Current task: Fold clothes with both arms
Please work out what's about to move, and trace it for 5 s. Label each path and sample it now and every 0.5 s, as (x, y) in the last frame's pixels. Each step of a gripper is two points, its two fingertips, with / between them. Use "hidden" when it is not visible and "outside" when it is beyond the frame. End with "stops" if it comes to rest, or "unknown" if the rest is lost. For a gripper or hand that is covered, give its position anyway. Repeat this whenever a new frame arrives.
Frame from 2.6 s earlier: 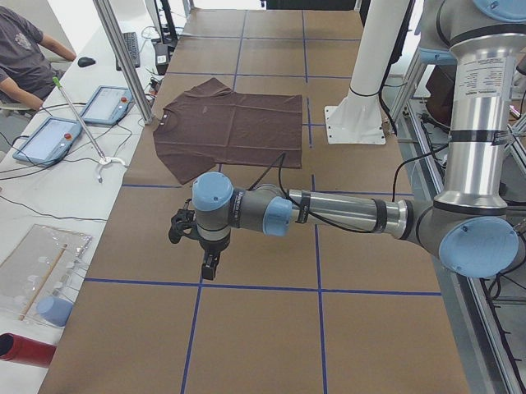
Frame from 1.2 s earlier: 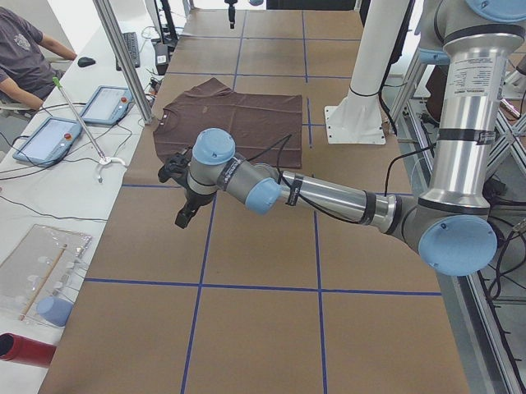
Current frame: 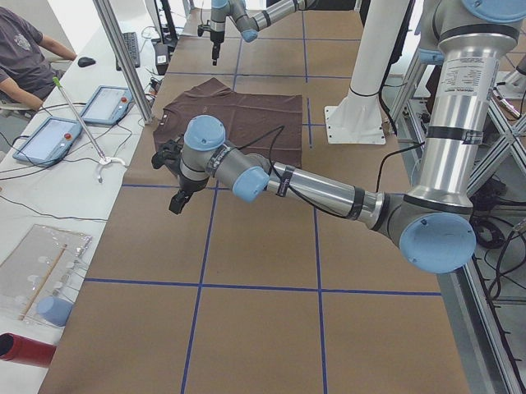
robot's left gripper: (178, 210)/(195, 189) (177, 210)/(195, 189) (179, 209)/(197, 187) (180, 209)/(197, 188) (180, 209)/(197, 188) (180, 208)/(197, 187) (181, 205)/(199, 184) (181, 204)/(198, 182) (185, 172)/(194, 151) (176, 160)/(182, 141) (164, 170)/(169, 153)
robot's right gripper: (216, 66)/(218, 59) (214, 80)/(217, 72) (215, 83)/(218, 75) (215, 83)/(217, 77) (214, 81)/(214, 81) (203, 81)/(203, 81) (204, 91)/(204, 91) (204, 94)/(205, 90) (202, 81)/(208, 74) (216, 58)/(220, 50) (224, 54)/(228, 47)

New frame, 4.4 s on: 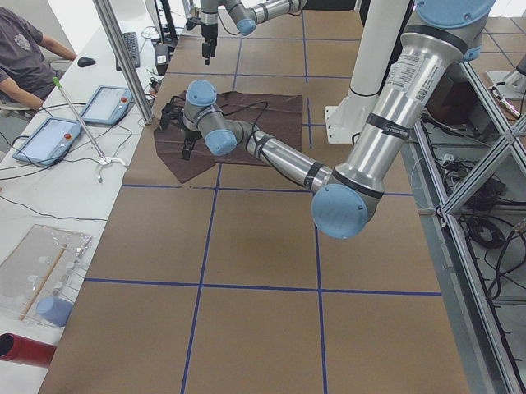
robot's left gripper: (181, 158)/(187, 139) (163, 168)/(168, 151) (171, 175)/(174, 159) (174, 181)/(177, 165) (178, 182)/(182, 166) stops
robot's right gripper: (212, 62)/(217, 54) (224, 53)/(228, 47) stops

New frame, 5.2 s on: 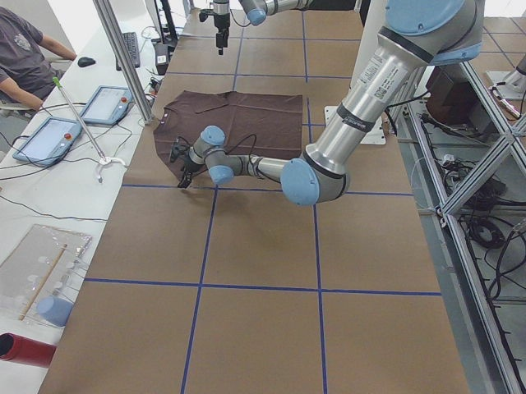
robot's left gripper: (180, 186)/(183, 172) (180, 185)/(183, 171) (179, 182)/(181, 173) (180, 181)/(182, 174) (182, 180)/(183, 174) (184, 174)/(184, 174) (185, 152)/(185, 152) (195, 130)/(195, 130) (197, 126)/(197, 124) (200, 127)/(200, 114) (215, 132)/(219, 116)
robot's right gripper: (222, 56)/(226, 49) (222, 56)/(226, 49) (221, 55)/(225, 48) (221, 55)/(225, 48) (221, 55)/(225, 48) (221, 55)/(225, 48) (221, 55)/(225, 48) (221, 55)/(225, 48) (221, 55)/(225, 48) (222, 55)/(226, 48) (244, 60)/(248, 54)

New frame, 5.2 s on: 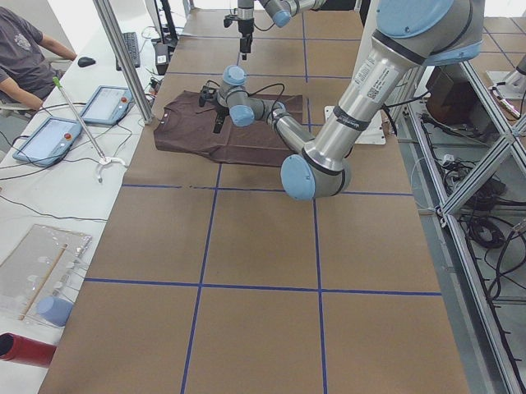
robot's left gripper: (219, 135)/(223, 119) (225, 139)/(229, 122) (225, 139)/(229, 122) (225, 139)/(229, 122) (225, 140)/(229, 123) (225, 140)/(229, 123) (228, 141)/(231, 124) (262, 151)/(258, 133) (288, 164)/(280, 149) (295, 169)/(286, 155) (296, 171)/(287, 157)
robot's right gripper: (257, 63)/(260, 56) (285, 81)/(288, 75) (297, 96)/(300, 88) (298, 100)/(301, 92) (298, 100)/(300, 96) (299, 98)/(299, 97) (299, 96)/(299, 95) (299, 92)/(299, 92) (297, 90)/(297, 90) stops

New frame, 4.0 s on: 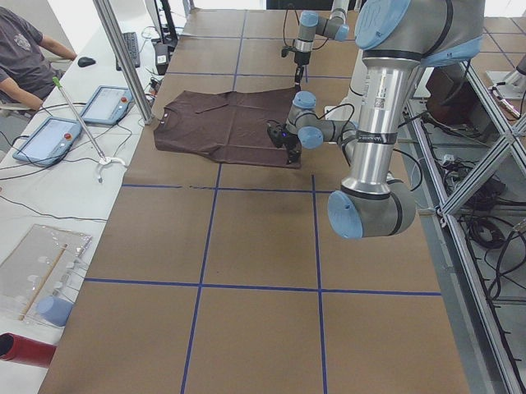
dark brown T-shirt: (230, 126) (230, 126) (230, 126) (230, 126) (230, 126) (231, 126) (231, 125) (240, 124) (250, 124) (259, 123) (248, 124)
robot's left gripper: (287, 164)/(279, 149) (295, 169)/(286, 155) (296, 171)/(286, 157) (297, 171)/(288, 158) (296, 168)/(291, 162) (295, 162)/(294, 160) (298, 155)/(297, 154) (325, 129)/(325, 129) (342, 117)/(342, 116) (316, 119)/(316, 119) (282, 130)/(282, 130)
robot's right gripper: (297, 90)/(297, 90) (296, 89)/(297, 89) (295, 88)/(296, 88) (294, 87)/(294, 87) (294, 87)/(294, 87) (294, 87)/(294, 87) (296, 84)/(296, 84) (312, 71)/(312, 71) (319, 64)/(320, 64) (289, 65)/(289, 65) (258, 65)/(258, 65)

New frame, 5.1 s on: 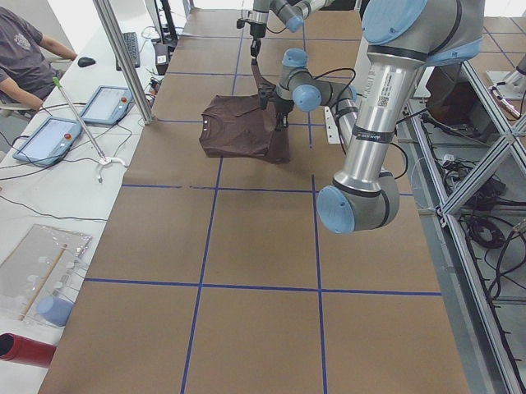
robot's left gripper: (278, 131)/(278, 131) (236, 141)/(236, 140) (212, 148)/(212, 147) (210, 149)/(210, 148) (211, 145)/(211, 144) (212, 150)/(210, 139) (213, 149)/(211, 133) (213, 145)/(211, 128) stops
robot's right gripper: (255, 65)/(255, 65) (238, 69)/(238, 69) (225, 72)/(226, 72) (216, 77)/(216, 77) (212, 79)/(212, 79) (213, 83)/(216, 81) (225, 83)/(231, 78) (250, 87)/(253, 82) (257, 96)/(260, 91) stops

